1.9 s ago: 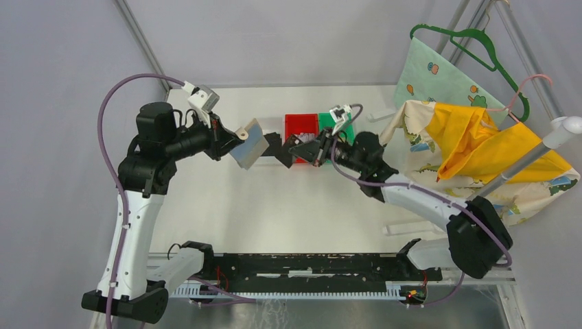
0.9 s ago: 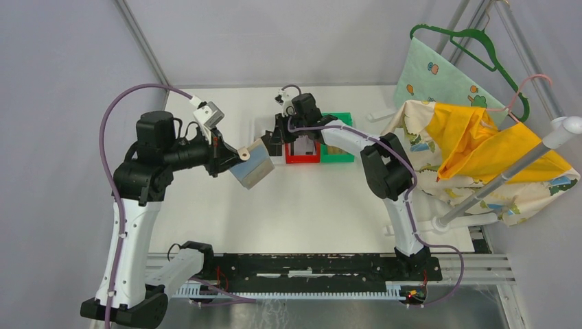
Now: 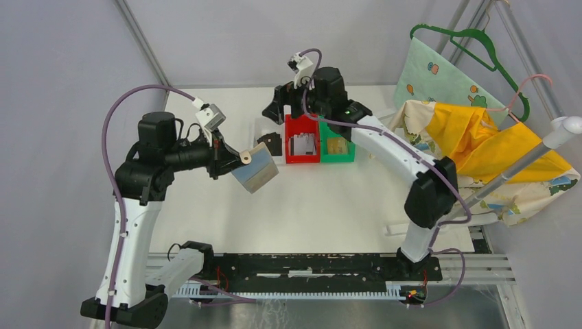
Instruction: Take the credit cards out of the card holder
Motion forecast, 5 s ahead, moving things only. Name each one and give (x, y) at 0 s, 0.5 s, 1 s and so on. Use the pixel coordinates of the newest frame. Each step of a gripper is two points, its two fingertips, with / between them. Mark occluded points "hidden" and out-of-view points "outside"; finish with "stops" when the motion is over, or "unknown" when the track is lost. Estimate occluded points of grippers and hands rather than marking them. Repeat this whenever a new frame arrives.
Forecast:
beige and blue card holder: (255, 168) (260, 180) (258, 196) (255, 207) (252, 210) (250, 213) (250, 214) (253, 211) (256, 205) (256, 199) (258, 190)
robot's left gripper: (248, 159)/(248, 159) (253, 169)/(253, 169) (251, 184)/(251, 184) (250, 189)/(250, 189) (249, 190)/(249, 190) (250, 190)/(250, 190) (251, 190)/(251, 190) (253, 187)/(253, 187) (254, 187)/(254, 187) (254, 183)/(254, 183) (254, 170)/(257, 189)
robot's right gripper: (264, 112)/(282, 101) (268, 168)/(278, 148) (259, 191)/(263, 167) (254, 199)/(255, 177) (249, 201)/(249, 185) (248, 202)/(248, 190) (250, 210)/(252, 183) (261, 208)/(263, 180) (272, 205)/(274, 177) (262, 207)/(262, 194) (263, 183)/(263, 183)

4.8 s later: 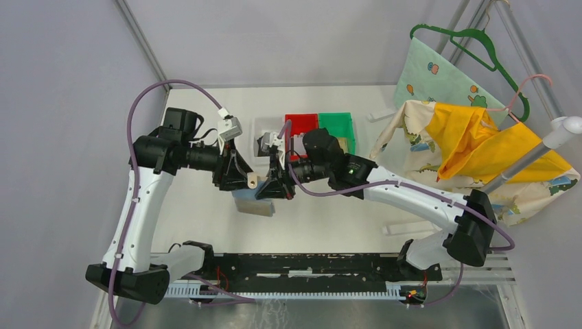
beige and blue card holder: (254, 197) (266, 175) (264, 172) (263, 169) (264, 167) (267, 164) (269, 163) (270, 164) (273, 158) (271, 156) (268, 167)
robot's left gripper: (254, 173)/(256, 185) (259, 177)/(258, 191) (258, 182)/(258, 185) (256, 178)/(256, 180) (256, 174)/(258, 188) (257, 180)/(257, 191) (257, 185)/(257, 188) (258, 182)/(258, 185) (258, 177)/(258, 180) (257, 173)/(258, 176) (252, 180)/(253, 183)
robot's right gripper: (257, 194)/(257, 194) (272, 174)/(272, 174) (274, 179)/(272, 163) (271, 172)/(272, 162) (268, 169)/(268, 169) (277, 161)/(277, 161) (279, 162)/(279, 162) (280, 167)/(280, 167) (280, 173)/(281, 165) (279, 175)/(282, 162) (284, 162)/(296, 136)

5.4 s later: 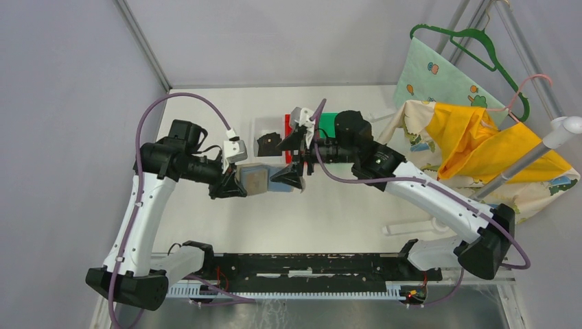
beige and blue card holder: (266, 178) (266, 180) (268, 180) (270, 182) (269, 177) (270, 175) (268, 174) (262, 173) (257, 172) (254, 170) (250, 168)
robot's left gripper: (246, 190)/(247, 193) (245, 192)/(245, 196) (250, 180)/(252, 192) (255, 183)/(255, 195) (255, 180)/(256, 183) (255, 174)/(257, 185) (255, 177)/(256, 185) (254, 168)/(260, 192) (250, 167)/(259, 192) (247, 164)/(259, 187) (243, 158)/(257, 180)
robot's right gripper: (271, 178)/(276, 150) (268, 185)/(268, 172) (268, 177)/(268, 177) (272, 177)/(272, 177) (272, 182)/(271, 172) (273, 180)/(273, 180) (273, 179)/(273, 178) (269, 178)/(269, 178) (260, 173)/(261, 173) (261, 171)/(261, 171) (256, 168)/(256, 168)

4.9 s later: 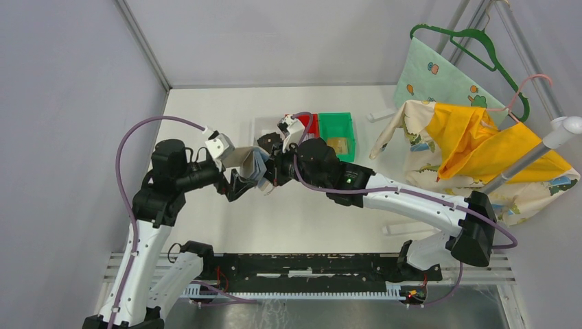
robot's left gripper: (243, 158)/(257, 180) (246, 164)/(258, 186) (242, 162)/(254, 185) (242, 161)/(254, 185) (241, 163)/(254, 187) (241, 162)/(255, 185) (241, 165)/(253, 187) (241, 160)/(254, 183) (237, 158)/(250, 177) (229, 150)/(244, 167) (235, 155)/(247, 173)

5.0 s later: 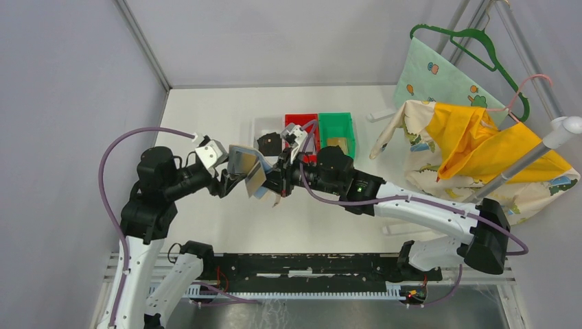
beige and blue card holder: (254, 171) (255, 176) (256, 180) (257, 182) (258, 179) (262, 181) (268, 186) (270, 191) (271, 194) (273, 196) (272, 200)
robot's left gripper: (236, 156)/(247, 173) (239, 162)/(246, 174) (233, 158)/(246, 180) (233, 157)/(247, 182) (244, 171)/(246, 176) (244, 174)/(245, 178) (251, 179)/(252, 183) (256, 184)/(257, 187) (255, 187)/(255, 190) (256, 177)/(260, 195) (257, 180)/(259, 189)
robot's right gripper: (255, 179)/(255, 179) (261, 185)/(261, 185) (262, 188)/(262, 188) (261, 186)/(261, 186) (263, 187)/(263, 185) (283, 178)/(292, 148) (271, 180)/(277, 155) (271, 191)/(270, 178) (272, 188)/(272, 188) (273, 193)/(273, 193) (272, 197)/(272, 197)

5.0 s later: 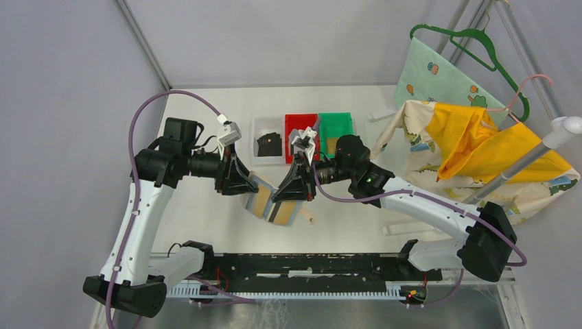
beige and blue card holder: (272, 200) (271, 203) (264, 210) (259, 213) (256, 208) (262, 189) (269, 175) (269, 181) (265, 185) (269, 185) (265, 192)
robot's left gripper: (257, 180)/(259, 189) (251, 185)/(252, 194) (247, 176)/(250, 205) (252, 182)/(251, 212) (255, 203)/(255, 206) (261, 181)/(261, 184) (266, 167)/(267, 169) (263, 160)/(269, 182) (257, 170)/(260, 195) (249, 171)/(254, 196) (257, 171)/(258, 196)
robot's right gripper: (272, 198)/(272, 198) (273, 198)/(273, 198) (266, 204)/(266, 204) (253, 210)/(253, 210) (255, 205)/(255, 203) (273, 208)/(272, 185) (282, 191)/(282, 183) (283, 186)/(283, 186) (279, 187)/(279, 187) (286, 188)/(286, 188) (280, 195)/(280, 195)

